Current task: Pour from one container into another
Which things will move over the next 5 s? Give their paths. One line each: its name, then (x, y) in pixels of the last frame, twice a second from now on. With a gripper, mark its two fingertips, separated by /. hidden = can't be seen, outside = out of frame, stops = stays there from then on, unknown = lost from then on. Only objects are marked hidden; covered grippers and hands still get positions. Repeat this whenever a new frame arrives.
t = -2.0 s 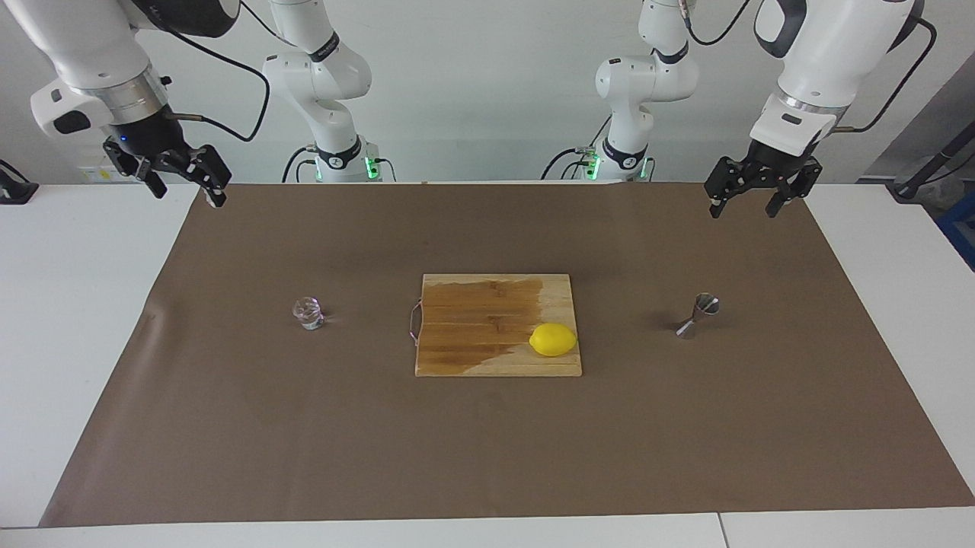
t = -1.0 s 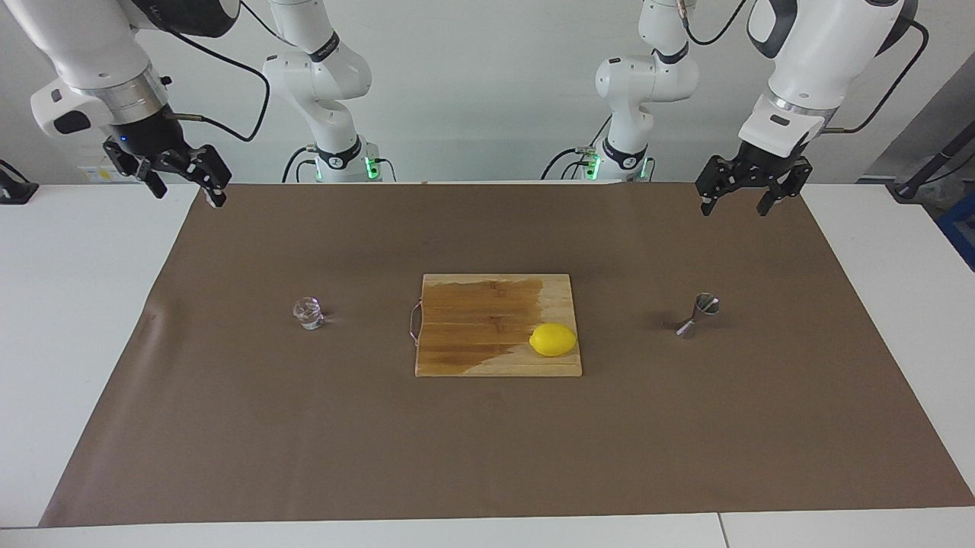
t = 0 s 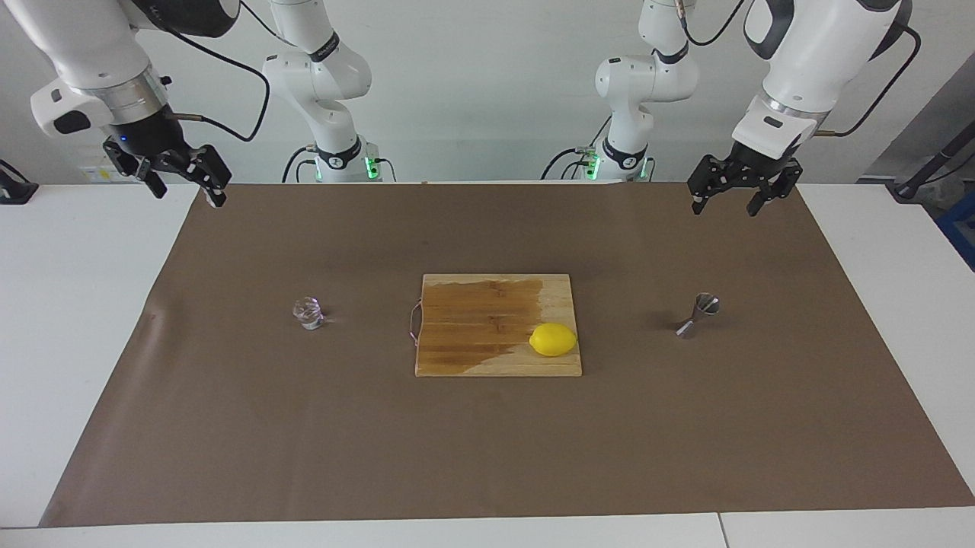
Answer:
right gripper: (696, 213)/(753, 215) (696, 218)/(712, 209) (694, 225)/(705, 202) (702, 235)/(704, 200) (720, 254)/(713, 213) (739, 278)/(725, 234) (738, 292)/(724, 246) (730, 303)/(717, 256) (726, 314)/(712, 268) (727, 324)/(713, 279) (723, 325)/(711, 282)

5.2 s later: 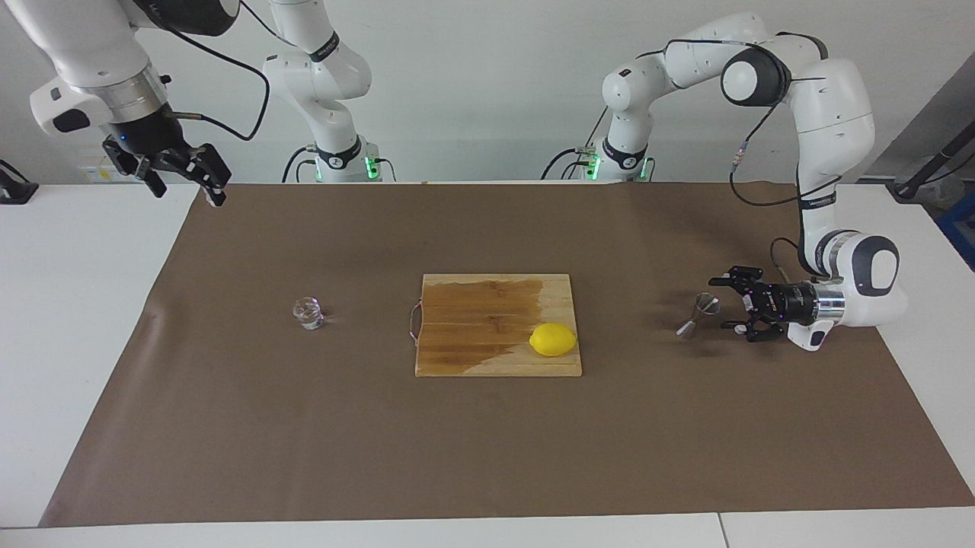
right gripper: (721, 324)/(708, 282) (713, 324)/(704, 282) (711, 323)/(701, 282) (710, 325)/(700, 282) (708, 325)/(697, 283) (705, 324)/(695, 283) (707, 324)/(696, 283) (702, 320)/(695, 287) (700, 316)/(697, 292) stops

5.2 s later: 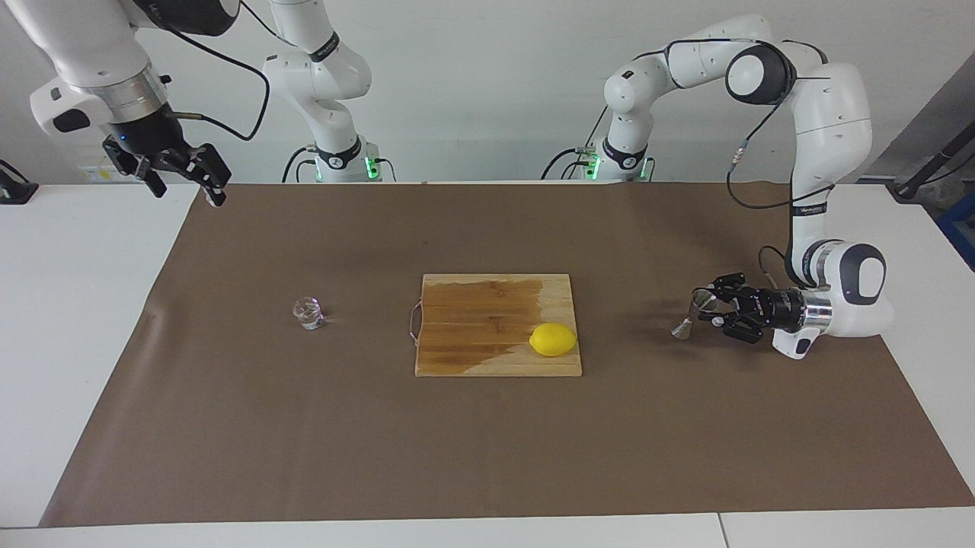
metal jigger: (693, 312) (659, 304) (594, 293) (549, 292) (521, 291) (511, 293) (504, 298) (499, 302) (492, 303) (483, 303) (470, 297)
right gripper: (696, 314)/(695, 291) (661, 307)/(662, 281) (595, 295)/(596, 271) (548, 293)/(550, 270) (518, 292)/(521, 270) (508, 293)/(511, 272) (502, 298)/(504, 277) (497, 303)/(499, 282) (488, 304)/(491, 283) (479, 304)/(482, 283) (466, 299)/(469, 278)

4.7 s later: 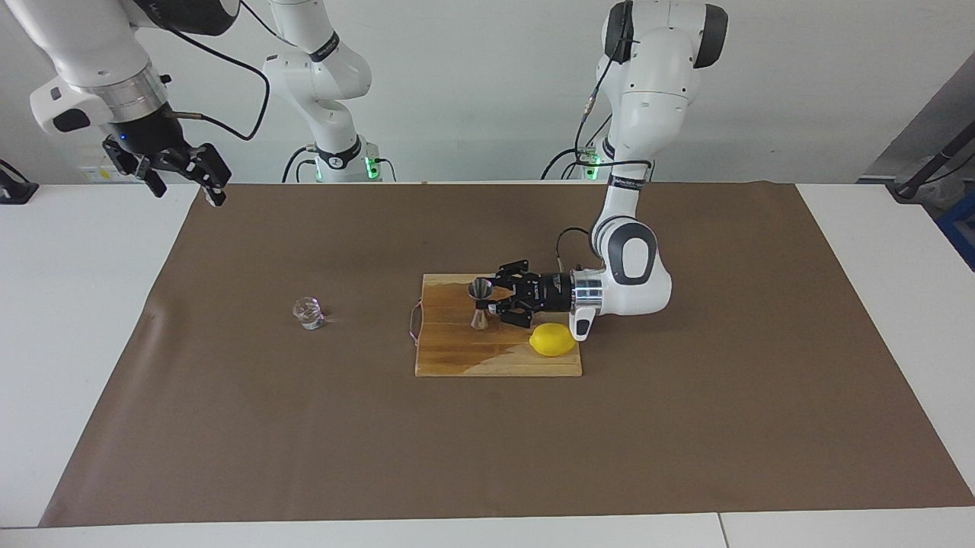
metal jigger: (480, 303) (468, 297) (463, 296) (459, 295) (457, 296) (456, 298) (457, 301) stops
right gripper: (475, 304)/(478, 283) (463, 298)/(466, 277) (458, 297)/(461, 276) (454, 297)/(457, 276) (452, 298)/(456, 276) (451, 299)/(454, 278) (451, 303)/(454, 281) (450, 304)/(453, 283) stops

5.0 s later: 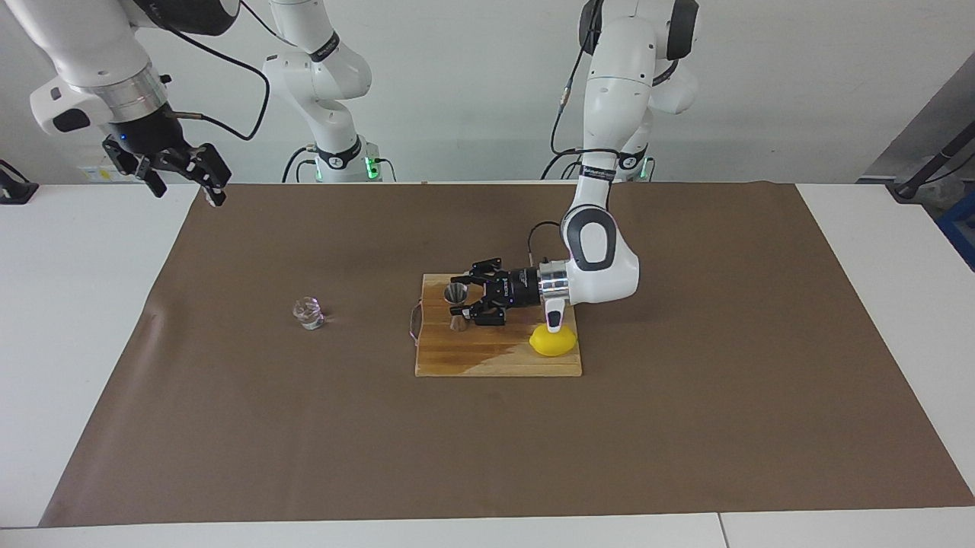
left gripper: (160, 195)/(219, 204) (160, 195)/(219, 204) (160, 195)/(219, 204) (160, 195)/(219, 204) (159, 195)/(219, 203) (166, 209)/(226, 206) (207, 267)/(258, 239) (238, 300)/(277, 261) (264, 317)/(293, 277) (282, 328)/(304, 287) (286, 331)/(308, 290)
right gripper: (449, 311)/(451, 280) (457, 317)/(457, 277) (473, 324)/(471, 283) (504, 326)/(501, 285) (571, 325)/(570, 286) (634, 316)/(644, 289) (681, 300)/(693, 284) (703, 282)/(721, 274) (704, 266)/(748, 265) (703, 255)/(763, 260) (698, 253)/(758, 258)

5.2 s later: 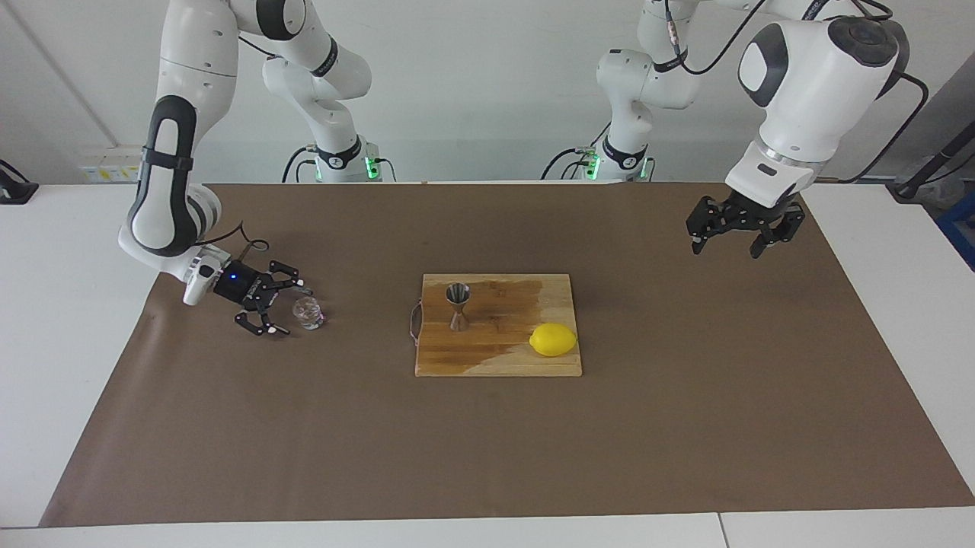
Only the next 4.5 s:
small clear glass: (309, 312) (309, 312) (309, 312) (308, 313) (311, 315) (323, 317) (371, 306) (402, 291) (420, 276) (426, 273)
left gripper: (288, 332)/(309, 291) (294, 335)/(315, 293) (298, 334)/(318, 296) (303, 331)/(317, 301) (308, 330)/(321, 304) (321, 335)/(332, 306) (370, 325)/(381, 293) (400, 311)/(410, 279) (418, 296)/(428, 267) (425, 292)/(431, 264)
right gripper: (696, 253)/(756, 257) (718, 251)/(775, 253) (726, 250)/(782, 252) (732, 244)/(787, 246) (740, 233)/(795, 234) (741, 230)/(795, 231) (719, 229)/(774, 231) (708, 229)/(763, 231) (702, 230)/(757, 231) (698, 230)/(751, 231)

